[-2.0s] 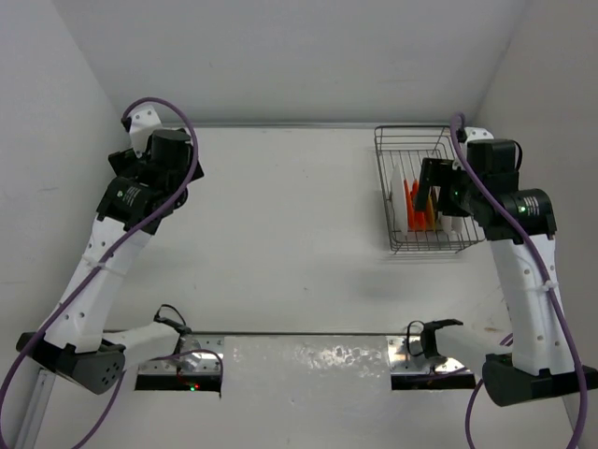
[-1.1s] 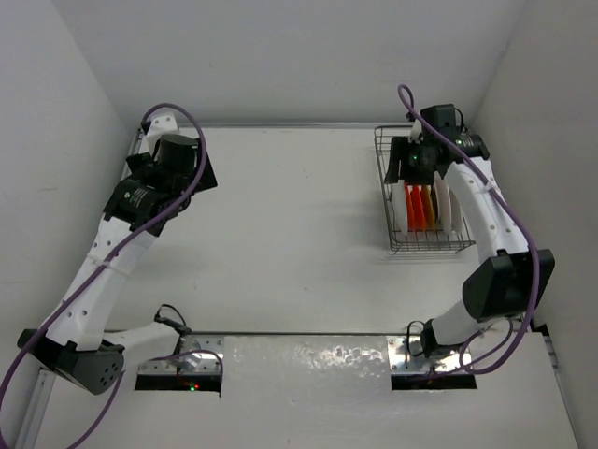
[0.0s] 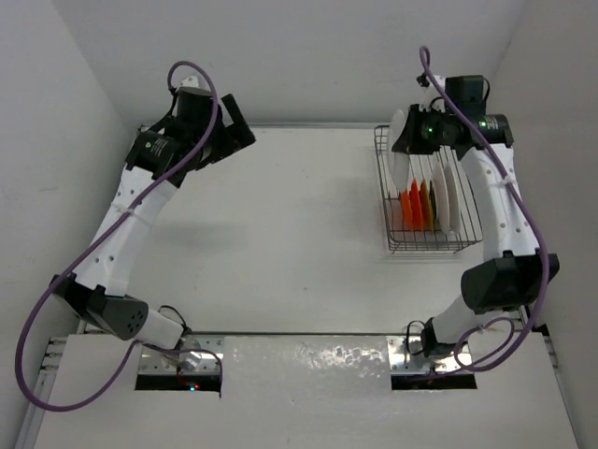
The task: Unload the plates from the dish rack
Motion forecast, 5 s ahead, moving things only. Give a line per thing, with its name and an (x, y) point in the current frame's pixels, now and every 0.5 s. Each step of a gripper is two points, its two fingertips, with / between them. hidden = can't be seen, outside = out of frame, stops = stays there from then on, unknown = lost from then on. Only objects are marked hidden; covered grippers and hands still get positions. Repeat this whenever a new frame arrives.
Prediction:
white plate with green and red rim: (398, 152) (341, 157) (307, 174) (295, 175) (280, 153) (274, 162) stops
white plate with red characters: (442, 198) (442, 198) (442, 198) (442, 198) (442, 198) hidden (442, 198) (442, 198) (441, 196) (439, 187) (408, 153)
robot's left gripper: (220, 153)/(253, 136) (261, 168)/(278, 137) (257, 193)/(271, 164) (262, 186)/(269, 172) (257, 165)/(257, 165) (255, 169)/(255, 169) (227, 195)/(247, 174) (207, 197)/(235, 180) (203, 203)/(233, 188) (212, 202)/(241, 186) (238, 171)/(262, 150)
robot's right gripper: (394, 148)/(394, 148) (318, 176)/(318, 176) (306, 189)/(306, 189) (292, 193)/(292, 193) (294, 204)/(315, 175) (389, 183)/(426, 182) (430, 185)/(454, 189) (432, 184)/(451, 185) (439, 185)/(439, 185) (438, 166)/(439, 166) (380, 139)/(380, 139)

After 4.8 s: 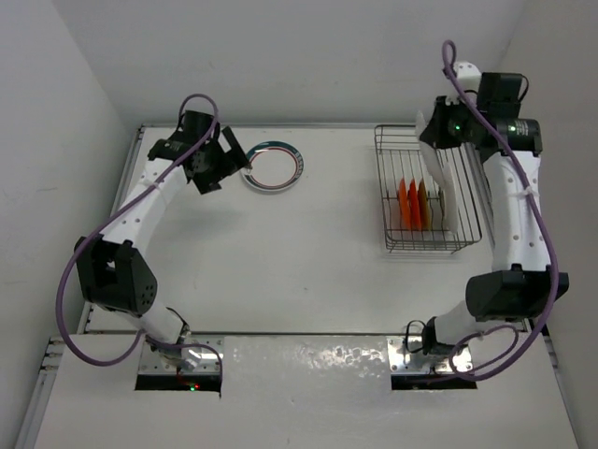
white plate with red characters: (431, 150) (354, 161) (304, 169) (276, 165) (268, 162) (271, 165) stops
white plate with green and red rim: (449, 197) (449, 197) (449, 197) (449, 197) hidden (449, 197) (449, 197) (449, 197) (450, 196) (436, 177) hidden
robot's left gripper: (224, 185)/(251, 167) (258, 160)/(275, 134) (264, 180)/(275, 162) (259, 166)/(260, 166) (247, 162)/(257, 151) (247, 172)/(271, 156) (227, 192)/(254, 181) (232, 200)/(262, 192) (231, 194)/(261, 186) (231, 186)/(262, 177) (269, 149)/(288, 127)
robot's right gripper: (420, 136)/(420, 136) (324, 179)/(324, 179) (281, 183)/(281, 183) (296, 194)/(319, 165) (373, 179)/(413, 171) (416, 185)/(452, 189) (439, 186)/(458, 188) (447, 187)/(457, 187) (450, 188)/(451, 189) (452, 164)/(452, 164) (356, 161)/(356, 161)

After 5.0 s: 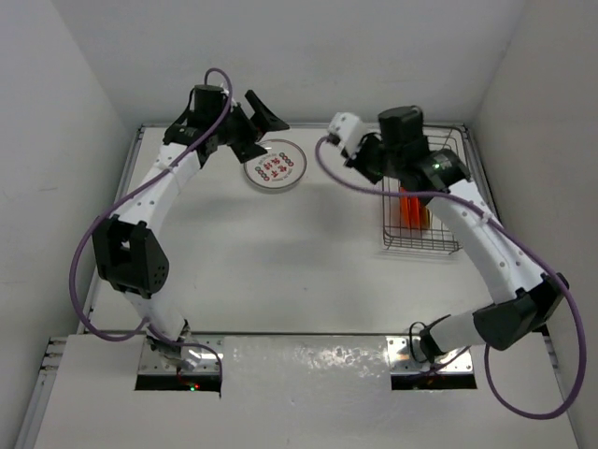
white plate with green and red rim: hidden (297, 177) (305, 177) (300, 166) (279, 146) (268, 154) (278, 163) stops
yellow patterned plate: (424, 204) (424, 204) (424, 204) (424, 204) hidden (424, 204) (424, 204) (424, 204) (424, 204) (425, 202) (427, 189)
robot's left gripper: (269, 149)/(288, 126) (271, 153)/(288, 130) (262, 157)/(283, 137) (269, 157)/(278, 149) (261, 143)/(262, 143) (247, 152)/(248, 151) (250, 164)/(271, 145) (232, 182)/(256, 166) (225, 199)/(254, 187) (226, 212)/(255, 202) (227, 206)/(256, 195)
robot's right gripper: (356, 161)/(356, 161) (298, 190)/(298, 190) (296, 192)/(296, 192) (289, 182)/(289, 182) (294, 183)/(319, 157) (382, 159)/(424, 153) (409, 187)/(447, 189) (428, 183)/(442, 186) (422, 191)/(430, 192) (423, 196)/(428, 197) (423, 192)/(423, 192)

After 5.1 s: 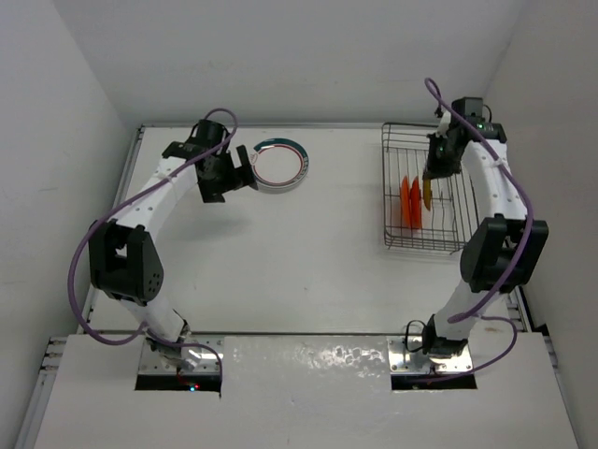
yellow patterned plate: (427, 186) (428, 131) hidden hidden (299, 230) (297, 249) (302, 251) stops
orange plate: (415, 202) (417, 202) (417, 202) (417, 202) (417, 202) (417, 202) (417, 202) (417, 201) (418, 182) (369, 174) (325, 176)
robot's left gripper: (228, 199)/(257, 188) (250, 173)/(272, 151) (264, 164)/(284, 140) (280, 178)/(280, 178) (281, 225)/(282, 224) (249, 244)/(275, 232) (242, 226)/(270, 217) (241, 228)/(270, 219) (244, 210)/(274, 201) (265, 155)/(289, 133) (278, 184)/(296, 162)
robot's right gripper: (427, 177)/(427, 177) (381, 134)/(381, 134) (313, 193)/(313, 193) (295, 206)/(304, 180) (368, 190)/(403, 186) (410, 196)/(425, 200) (416, 192)/(423, 193) (418, 193)/(418, 193) (424, 169)/(424, 169) (353, 169)/(353, 169) (306, 181)/(306, 181)

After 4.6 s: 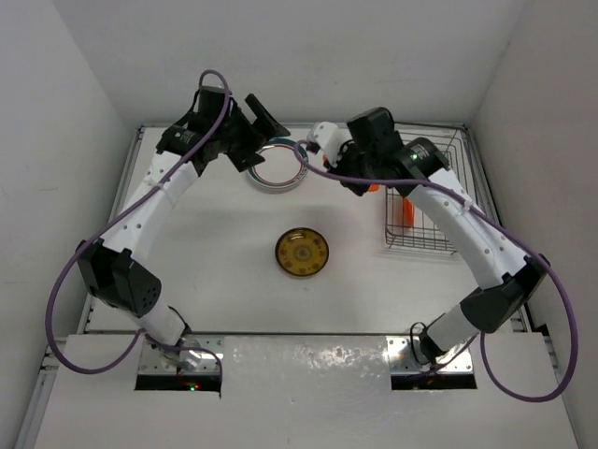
orange plate: (355, 171) (312, 177) (293, 210) (298, 252) stops
orange plate: (408, 200) (408, 200) (408, 200) (408, 200) (408, 200) (405, 199) (401, 198) (385, 191) (357, 181) hidden hidden
wire dish rack: (432, 188) (432, 188) (432, 188) (432, 188) (432, 188) (428, 186) (422, 183) (421, 182) (424, 181) stops
robot's left gripper: (268, 157)/(290, 134) (282, 179)/(295, 163) (283, 199)/(283, 199) (272, 246)/(293, 235) (256, 231)/(285, 223) (250, 233)/(280, 227) (252, 228)/(282, 222) (255, 216)/(286, 210) (278, 171)/(299, 148) (287, 182)/(302, 158) (288, 183)/(299, 167)
robot's right gripper: (343, 181)/(343, 181) (301, 181)/(301, 181) (312, 216)/(332, 186) (379, 192)/(413, 193) (393, 191)/(417, 193) (400, 192)/(409, 192) (398, 192)/(398, 192) (404, 169)/(404, 169) (365, 169)/(365, 169) (321, 181)/(321, 181) (306, 194)/(306, 194)

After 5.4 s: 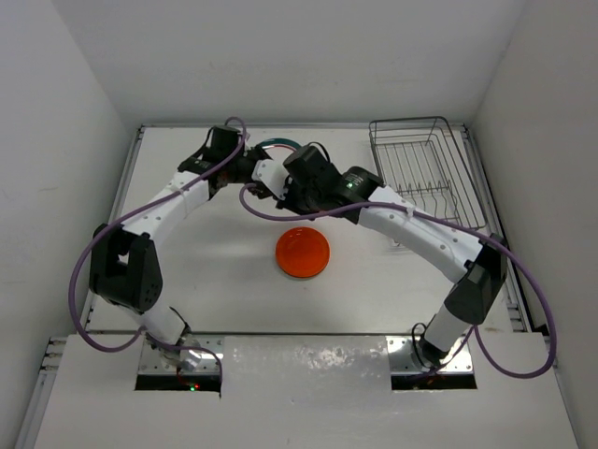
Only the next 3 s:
orange plate: hidden hidden hidden (308, 238) (302, 251) stops
robot's left gripper: (289, 189)/(295, 181) (286, 193)/(293, 184) (285, 191)/(285, 191) (286, 229)/(290, 226) (257, 232)/(280, 222) (153, 181)/(186, 161) (138, 205)/(172, 183)
robot's right gripper: (297, 203)/(297, 203) (294, 197)/(294, 197) (282, 226)/(300, 197) (328, 189)/(361, 177) (363, 203)/(399, 196) (411, 208)/(454, 205) (430, 215)/(476, 215)

